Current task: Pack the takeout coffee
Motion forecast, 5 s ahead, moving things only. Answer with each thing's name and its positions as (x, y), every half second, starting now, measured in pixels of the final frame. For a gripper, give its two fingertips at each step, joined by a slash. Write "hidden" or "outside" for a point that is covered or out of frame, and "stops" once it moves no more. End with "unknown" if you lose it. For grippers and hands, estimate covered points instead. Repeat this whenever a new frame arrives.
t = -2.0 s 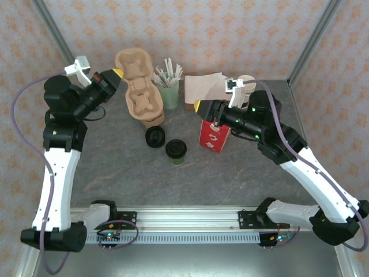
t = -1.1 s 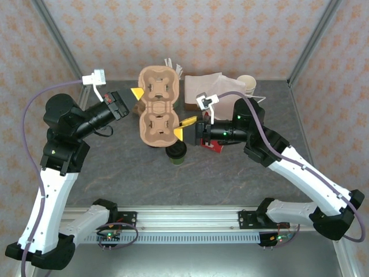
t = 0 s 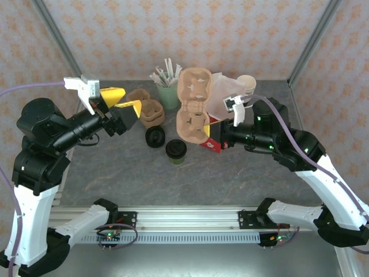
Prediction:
brown pulp cup carrier: (194, 106) (197, 114) (195, 118) (194, 120) (194, 120) (195, 118) (200, 117) (208, 118) stops
robot's left gripper: (125, 90)/(140, 100) (180, 108)/(191, 133) (190, 110)/(196, 135) (196, 109)/(201, 127) (193, 110)/(197, 126) (192, 111)/(196, 124) (197, 114)/(199, 122) (202, 114)/(205, 121) (204, 116)/(206, 123) (204, 113)/(207, 125) (204, 111)/(208, 126)
robot's right gripper: (206, 128)/(206, 127) (209, 134)/(209, 134) (208, 139)/(208, 139) (207, 140)/(207, 139) (207, 139)/(207, 139) (209, 136)/(210, 135) (224, 128)/(224, 128) (228, 125)/(236, 124) (221, 127)/(230, 125) (223, 126)/(224, 126) (221, 127)/(222, 127)

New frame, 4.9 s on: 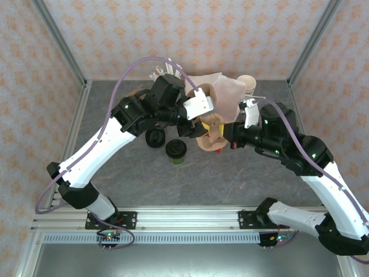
brown pulp cup carrier: (208, 118) (205, 120) (204, 122) (204, 122) (204, 123) (201, 123) (196, 122) (191, 122) (190, 122) (195, 123) (202, 123)
red paper bag: (221, 114) (221, 114) (221, 114) (221, 114) (221, 114) (221, 114) (221, 114) (221, 114) (221, 115) (221, 117) (221, 129)
robot's left gripper: (204, 112)/(208, 127) (207, 109)/(212, 126) (207, 110)/(211, 125) (206, 117)/(209, 130) (206, 117)/(210, 129) (208, 117)/(210, 125) (198, 111)/(202, 119) (190, 114)/(193, 122) (189, 113)/(193, 120) (196, 116)/(200, 124) (204, 116)/(208, 124)
robot's right gripper: (222, 127)/(222, 127) (219, 129)/(219, 129) (219, 130)/(220, 130) (220, 130)/(220, 130) (220, 131)/(220, 130) (220, 129)/(226, 128) (246, 113)/(262, 116) (235, 108)/(252, 116) (235, 108)/(248, 114) (240, 113)/(241, 113) (240, 120)/(240, 121)

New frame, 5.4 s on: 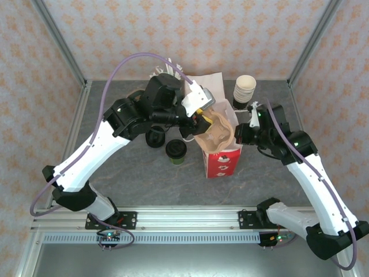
brown pulp cup carrier: (207, 123) (210, 134) (210, 139) (208, 140) (206, 140) (206, 140) (207, 138) (208, 136) (210, 134) (210, 138) (210, 142)
red paper bag: (220, 138) (217, 148) (215, 152) (214, 152) stops
robot's left gripper: (207, 115)/(211, 122) (210, 126)/(213, 133) (212, 133)/(214, 139) (210, 136)/(212, 141) (206, 140)/(209, 146) (206, 138)/(210, 142) (208, 136)/(212, 139) (207, 133)/(212, 136) (208, 130)/(213, 133) (209, 135)/(214, 139) (210, 136)/(214, 141)
robot's right gripper: (237, 131)/(237, 131) (235, 140)/(236, 140) (233, 143)/(233, 143) (230, 145)/(230, 145) (228, 146)/(230, 146) (229, 144)/(240, 145) (231, 148)/(245, 150) (232, 151)/(246, 152) (230, 157)/(243, 157) (233, 150)/(247, 150) (234, 138)/(248, 139)

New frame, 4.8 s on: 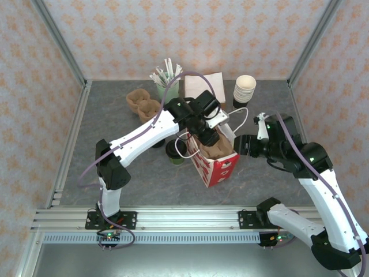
brown pulp cup carrier: (210, 141) (210, 142) (209, 142) (208, 143) (208, 146) (208, 146) (208, 149) (208, 151) stops
robot's left gripper: (210, 136)/(214, 141) (210, 138)/(214, 143) (210, 139)/(214, 145) (210, 143)/(214, 149) (209, 145)/(212, 151) (209, 145)/(212, 151) (208, 147)/(210, 153) (207, 149)/(210, 156) (209, 151)/(212, 157) (209, 153)/(212, 160) (208, 150)/(214, 163)
robot's right gripper: (236, 143)/(250, 143) (231, 138)/(245, 139) (234, 135)/(241, 135) (238, 134)/(240, 134) (238, 134)/(238, 134) stops

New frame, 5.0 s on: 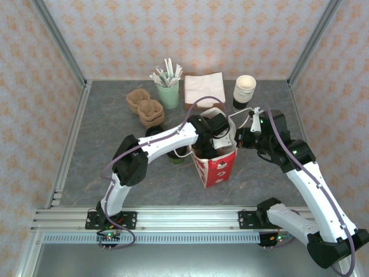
brown pulp cup carrier: (208, 154) (208, 154) (210, 152) (209, 154) (214, 152) (218, 150) (221, 148) (220, 147) (219, 146) (208, 144) (208, 144)
red paper bag: (213, 147) (212, 148) (213, 145) (214, 148) (219, 144) (224, 140) (226, 137) (226, 136) (224, 136) (213, 134) (213, 134)
robot's left gripper: (208, 150)/(214, 163) (210, 141)/(218, 160) (208, 138)/(217, 157) (208, 130)/(217, 151) (211, 110)/(224, 132) (172, 97)/(194, 113) (158, 125)/(180, 134) (157, 140)/(178, 148) (158, 143)/(179, 151) stops
robot's right gripper: (236, 134)/(236, 134) (236, 134)/(236, 134) (236, 131)/(237, 131) (242, 135)/(243, 135) (243, 134)/(244, 134) (246, 132)/(246, 132) (247, 131)/(251, 133) (249, 117)/(266, 125) (243, 110)/(261, 113) (235, 113)/(251, 115) (237, 100)/(253, 100)

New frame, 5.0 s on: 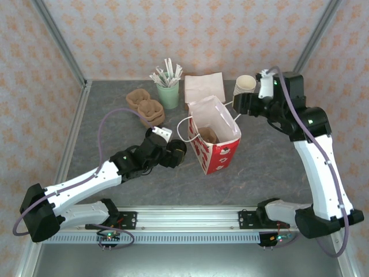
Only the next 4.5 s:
brown pulp cup carrier: (208, 144) (208, 144) (208, 144) (209, 146) (212, 151) (214, 154) stops
red paper bag: (213, 134) (213, 134) (213, 134) (214, 136) (215, 141) stops
robot's left gripper: (159, 143)/(179, 151) (159, 143)/(179, 151) (159, 143)/(179, 151) (157, 141)/(178, 149) (160, 142)/(180, 150) (166, 145)/(184, 152) (168, 145)/(183, 150) (169, 144)/(185, 150) (167, 145)/(183, 151) (170, 145)/(183, 150)
robot's right gripper: (236, 100)/(253, 99) (218, 99)/(232, 97) (216, 102)/(227, 100) (223, 109)/(224, 109) (233, 119)/(234, 119) (237, 122)/(238, 122) stops

